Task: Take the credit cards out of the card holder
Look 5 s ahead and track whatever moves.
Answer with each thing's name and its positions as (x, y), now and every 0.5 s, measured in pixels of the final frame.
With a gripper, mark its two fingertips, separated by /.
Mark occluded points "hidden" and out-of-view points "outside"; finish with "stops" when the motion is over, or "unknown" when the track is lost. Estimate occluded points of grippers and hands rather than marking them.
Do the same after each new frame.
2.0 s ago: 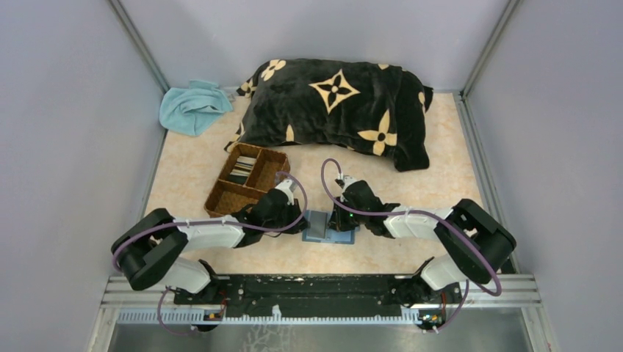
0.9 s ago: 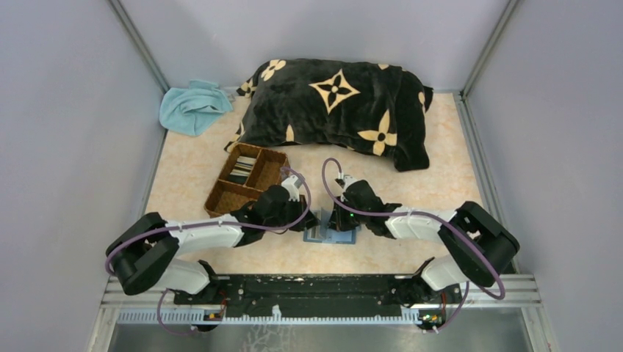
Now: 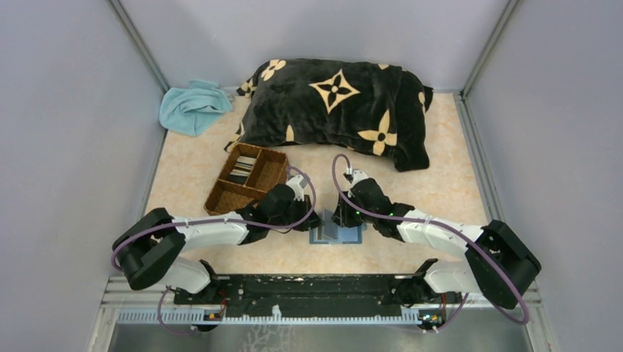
robot's left gripper: (323, 222)/(323, 222) (327, 223)/(327, 223) (334, 221)/(334, 221) (338, 222)/(338, 222) (338, 222)/(338, 222) (336, 223)/(336, 223) (324, 220)/(324, 220) (320, 220)/(320, 220) (334, 243)/(334, 243) (333, 235)/(333, 235) (330, 236)/(330, 236)

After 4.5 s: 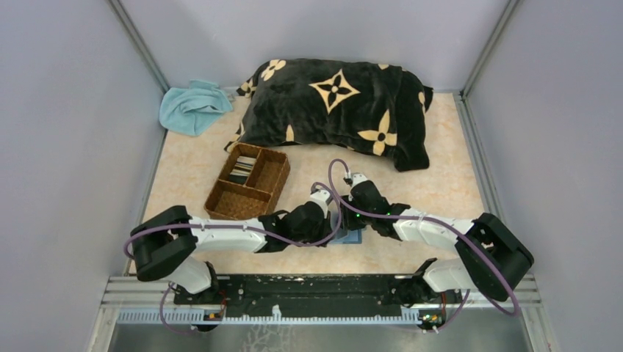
robot's left gripper: (334, 235)/(334, 235) (330, 236)/(330, 236) (328, 233)/(328, 233) (323, 228)/(323, 228) (321, 223)/(325, 225) (328, 226)/(328, 226) (333, 227)/(336, 228) (334, 227)/(338, 228) (325, 225)/(330, 226) (328, 226)/(331, 227) (329, 229)/(329, 229)
robot's right gripper: (337, 222)/(341, 221) (340, 220)/(345, 219) (352, 217)/(354, 217) (346, 221)/(346, 221) (332, 217)/(332, 217) (349, 219)/(349, 219) (354, 227)/(354, 227) (349, 225)/(349, 225) stops

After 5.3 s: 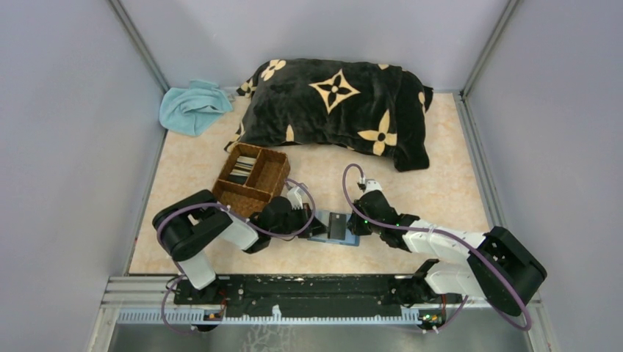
black credit card: (337, 226) (336, 225) (337, 225) (341, 226) (342, 227) (338, 226) (335, 226) (332, 225) (321, 219) (316, 208) (317, 205)
robot's left gripper: (329, 229)/(329, 229) (322, 230)/(322, 230) (323, 229)/(326, 228) (323, 229)/(324, 229) (324, 229)/(325, 229) (326, 228)/(329, 228) (328, 229)/(330, 229) (327, 231)/(327, 231) (315, 226)/(315, 226) (307, 208)/(307, 208) (311, 213)/(311, 213)
robot's right gripper: (347, 225)/(347, 225) (346, 225)/(346, 225) (347, 224)/(347, 224) (361, 227)/(361, 227) (355, 227)/(355, 227) (349, 228)/(349, 228) (346, 227)/(346, 227) (346, 227)/(346, 227) (346, 227)/(346, 227) (330, 223)/(338, 220) (321, 222)/(328, 215)

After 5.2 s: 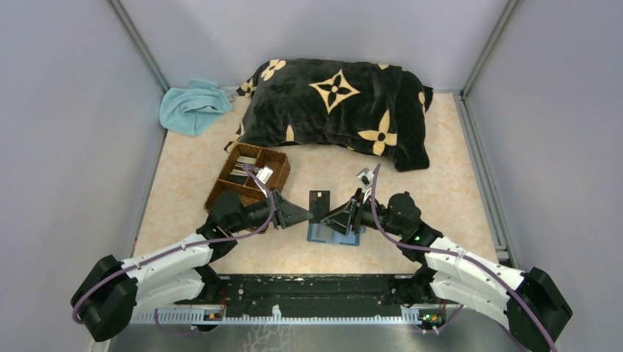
black credit card: (319, 206) (319, 206) (320, 209) (320, 217) (318, 229) (316, 226) (300, 211) (259, 199) (242, 188) (238, 164) (237, 149)
robot's left gripper: (313, 214)/(313, 214) (313, 214)/(313, 214) (312, 215)/(312, 215) (306, 200)/(310, 204) (316, 212)/(318, 218) (315, 223)/(315, 223) (296, 199)/(296, 199) (246, 187)/(246, 187) (232, 181)/(232, 181) (232, 152)/(232, 152) (232, 145)/(232, 145)
robot's right gripper: (321, 219)/(325, 214) (323, 217)/(323, 217) (324, 219)/(324, 219) (323, 228)/(323, 228) (325, 238)/(325, 238) (324, 239)/(324, 239) (324, 234)/(327, 229) stops

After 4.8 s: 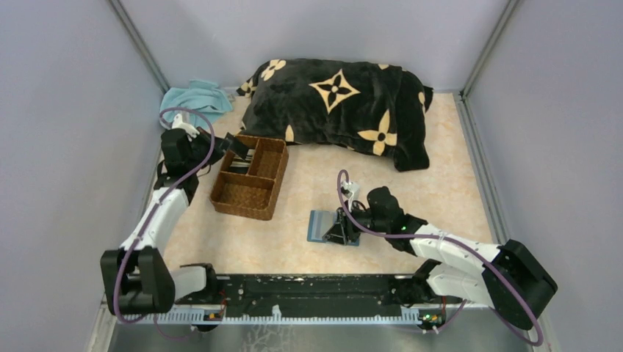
blue card holder: (334, 228) (334, 228) (334, 228) (334, 228) (334, 228) (334, 228) (334, 228) (335, 227) (338, 226) (343, 227) (347, 230)
black credit card: (237, 147) (238, 152) (239, 158) (240, 163) stops
robot's left gripper: (230, 141)/(230, 141) (232, 144)/(232, 144) (239, 153)/(239, 153) (233, 160)/(240, 156) (223, 156)/(232, 150) (306, 183)/(306, 183) (284, 190)/(290, 190) (259, 197)/(268, 196) (258, 201)/(267, 200) (261, 203)/(269, 202) (273, 203)/(282, 203)
robot's right gripper: (322, 237)/(326, 233) (323, 237)/(326, 233) (322, 237)/(325, 233) (322, 237)/(325, 233) (322, 235)/(325, 232) (339, 217)/(339, 217) (311, 219)/(325, 213) (309, 224)/(321, 219) (318, 221)/(321, 220) (323, 221)/(323, 221) (336, 222)/(336, 222)

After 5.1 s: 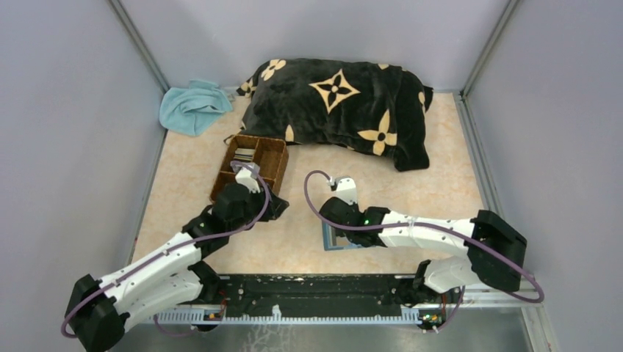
blue card holder: (349, 231) (364, 238) (368, 239) (344, 230) (317, 224) (321, 224) (321, 225) (321, 226) (321, 226) (322, 223) (323, 220)
robot's left gripper: (279, 203)/(287, 203) (295, 206)/(302, 206) (298, 207)/(305, 207) (289, 201)/(296, 202) (293, 209)/(294, 209) (305, 220)/(305, 220) (320, 232)/(320, 232) (328, 233)/(328, 233) (297, 204)/(309, 204) (291, 209)/(303, 209) (303, 213)/(303, 213)
robot's right gripper: (341, 221)/(341, 221) (360, 226)/(360, 226) (363, 225)/(363, 225) (335, 215)/(335, 215) (319, 211)/(319, 211) (328, 216)/(328, 216) (328, 216)/(329, 216) (336, 210)/(337, 210) (324, 232)/(324, 232) (328, 238)/(328, 238) (339, 230)/(339, 230)

